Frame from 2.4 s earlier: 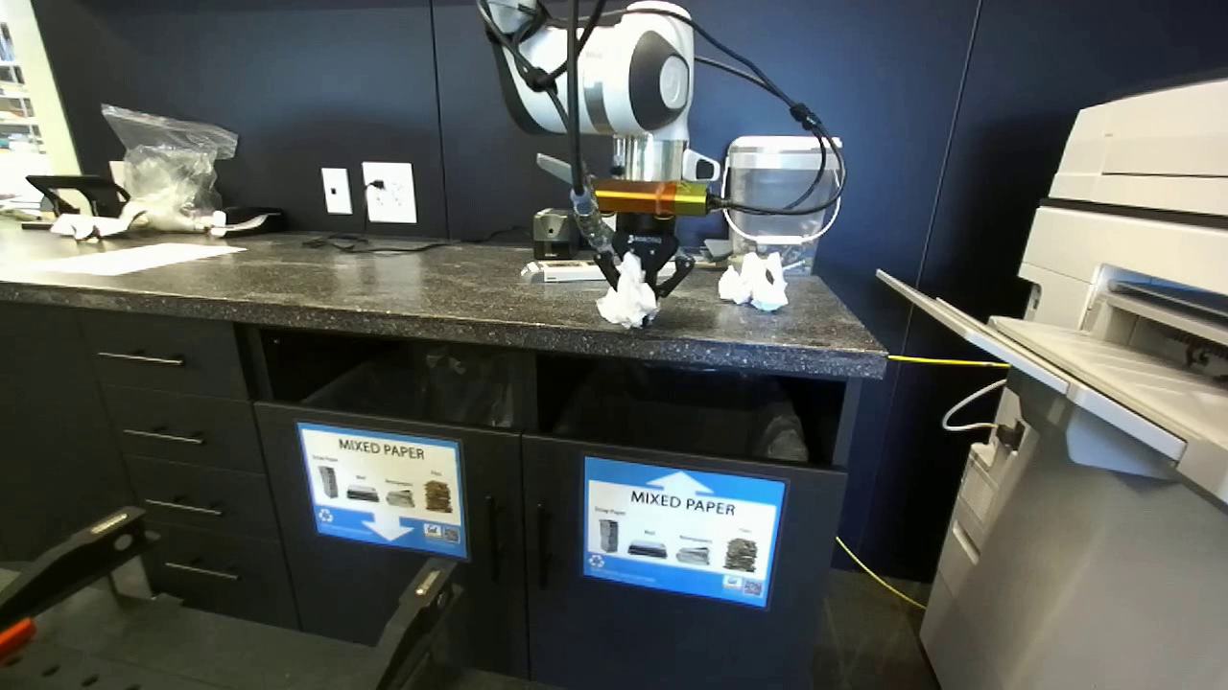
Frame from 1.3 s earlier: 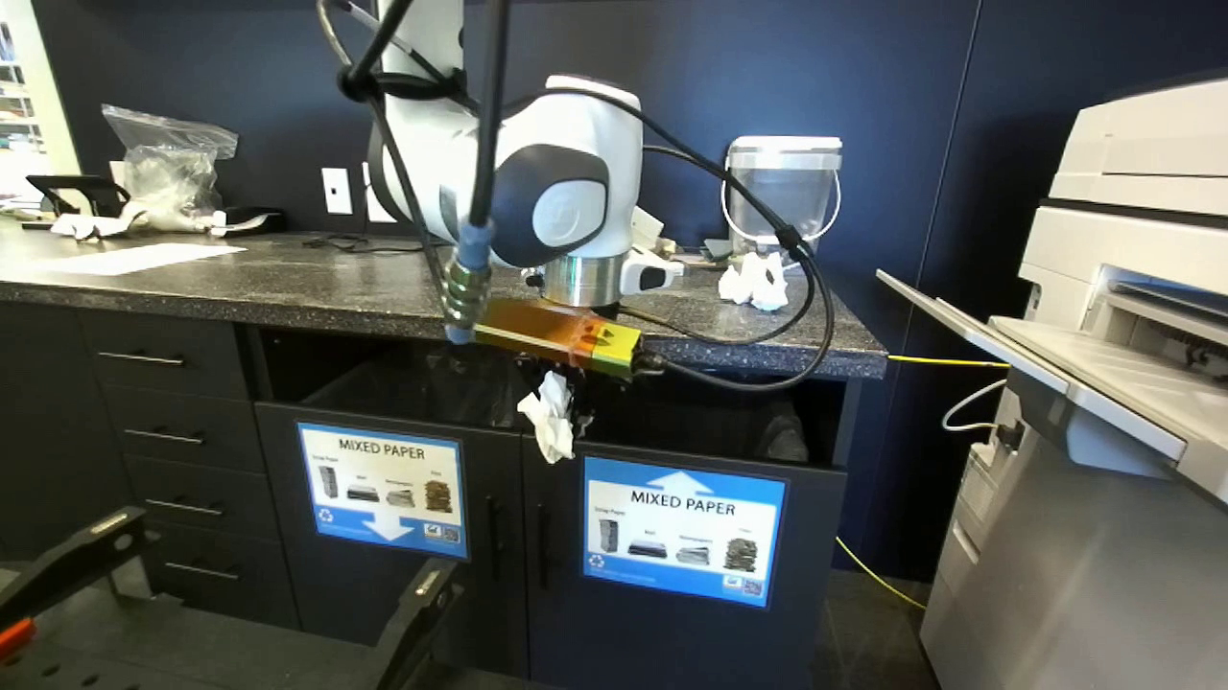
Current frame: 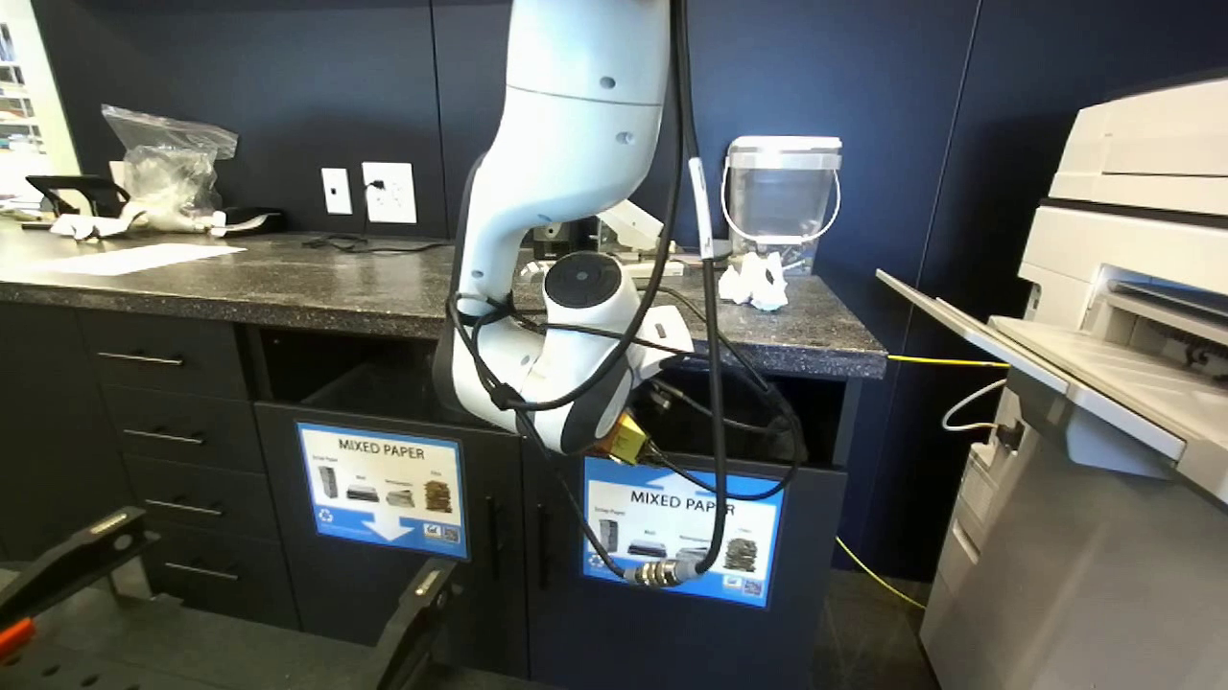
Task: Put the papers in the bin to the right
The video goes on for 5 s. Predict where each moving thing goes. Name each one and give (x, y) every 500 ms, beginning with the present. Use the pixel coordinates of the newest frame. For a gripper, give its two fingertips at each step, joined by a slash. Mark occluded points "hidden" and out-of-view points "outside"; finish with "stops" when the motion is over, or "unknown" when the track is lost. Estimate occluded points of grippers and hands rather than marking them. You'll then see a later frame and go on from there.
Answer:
gripper: (637, 409)/(633, 408) (656, 422)/(653, 419) (670, 417)/(667, 414) (670, 409)/(665, 405) (672, 421)/(643, 400) (672, 433)/(627, 408) (685, 412)/(634, 392) (670, 422)/(614, 408) (678, 399)/(614, 392) (670, 311)/(605, 308) (706, 230)/(645, 230)

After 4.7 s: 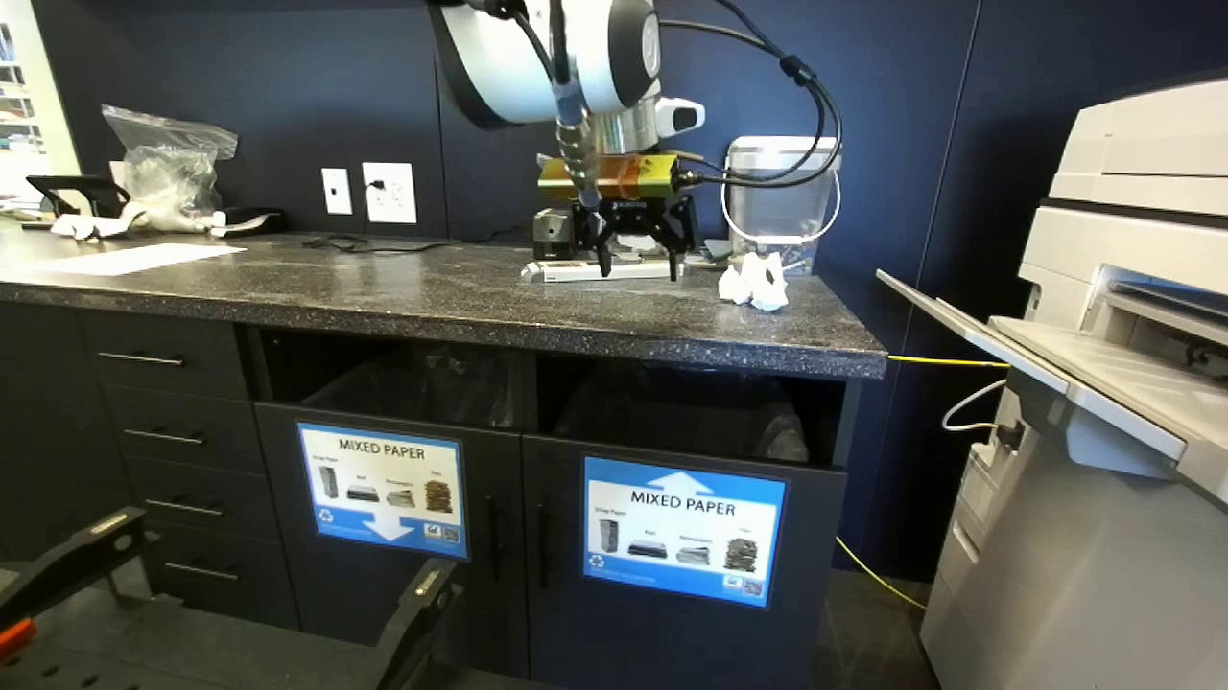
gripper: (675, 274)/(611, 273) (720, 226)/(661, 225) (741, 247)/(688, 244) (759, 250)/(710, 250) (765, 259)/(719, 262) (786, 278)/(741, 278) (790, 285)/(748, 283) (778, 285)/(761, 284) (770, 285)/(767, 285) (760, 290)/(756, 290) (747, 296)/(743, 296)

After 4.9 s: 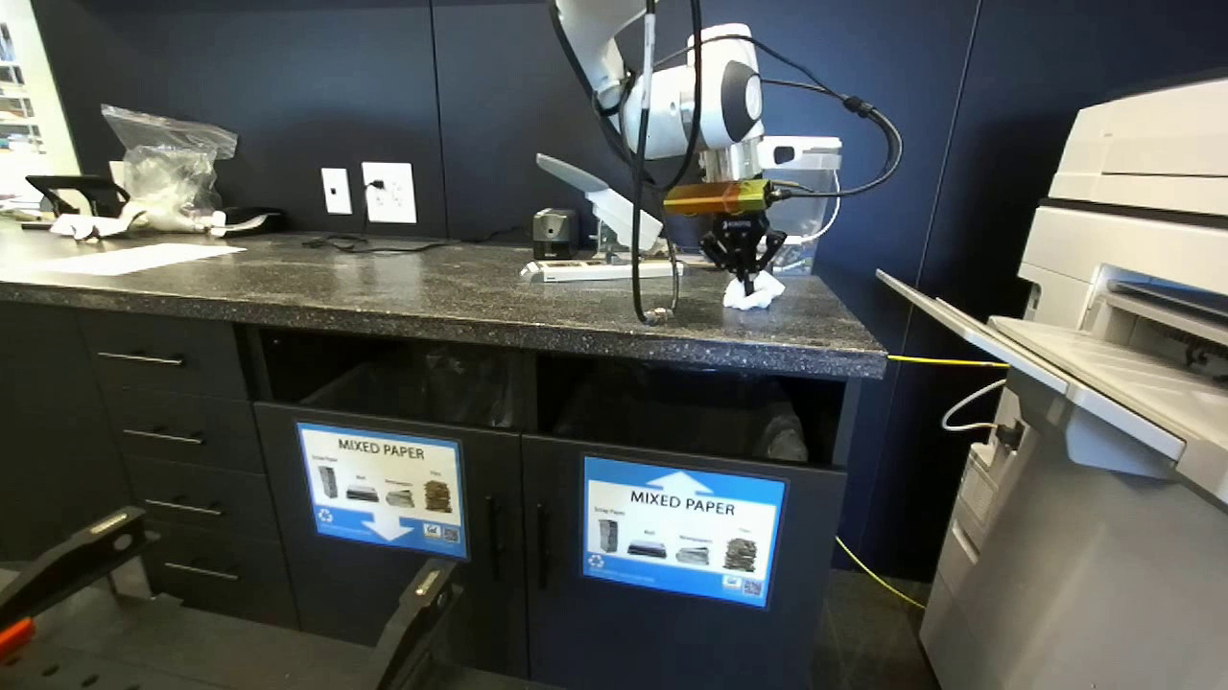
crumpled white paper: (754, 291) (727, 299) (698, 309) (671, 325) (611, 425) hidden hidden hidden hidden hidden hidden
gripper: (752, 294)/(748, 294) (727, 302)/(723, 302) (697, 313)/(692, 313) (669, 328)/(665, 328) (603, 433)/(598, 432) (588, 436)/(583, 434) (605, 442)/(600, 440) (628, 443)/(625, 441) (636, 435)/(633, 431) (666, 408)/(664, 405) (672, 420)/(669, 417)

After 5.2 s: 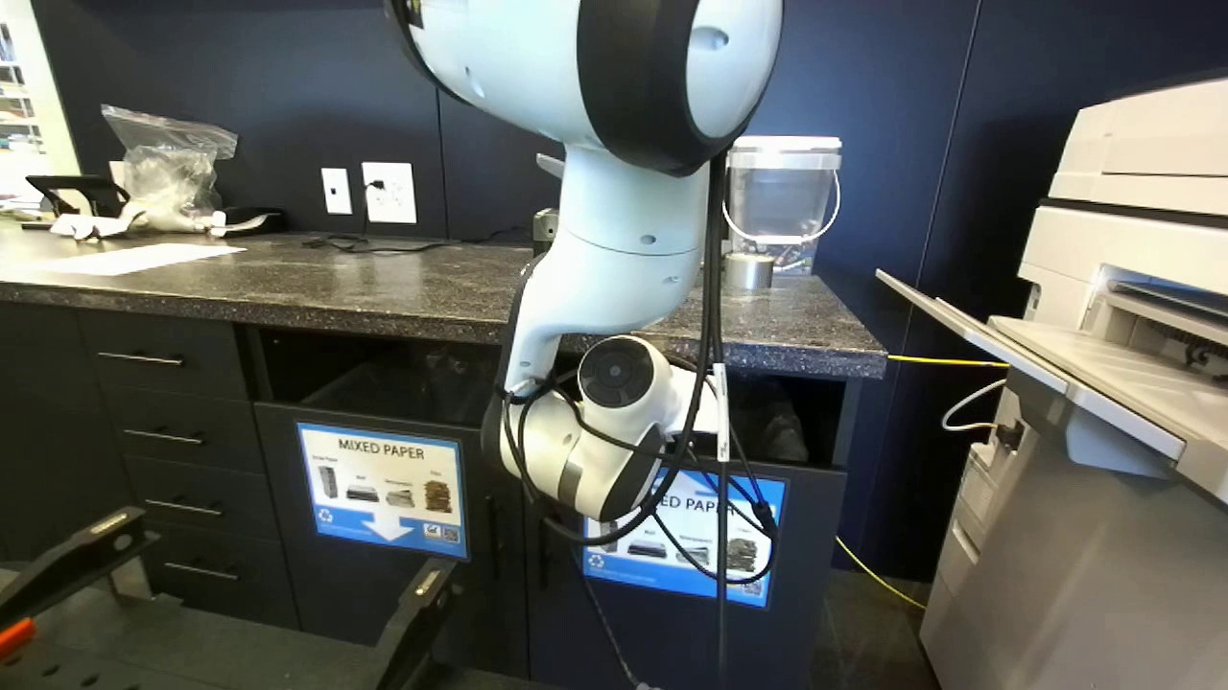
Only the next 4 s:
gripper: (673, 422)/(669, 417) (670, 427)/(643, 402) (666, 431)/(615, 409) (670, 417)/(612, 408) (681, 395)/(619, 388) (659, 380)/(585, 378) (582, 323)/(500, 318) (529, 179)/(430, 184) (462, 29)/(346, 47)

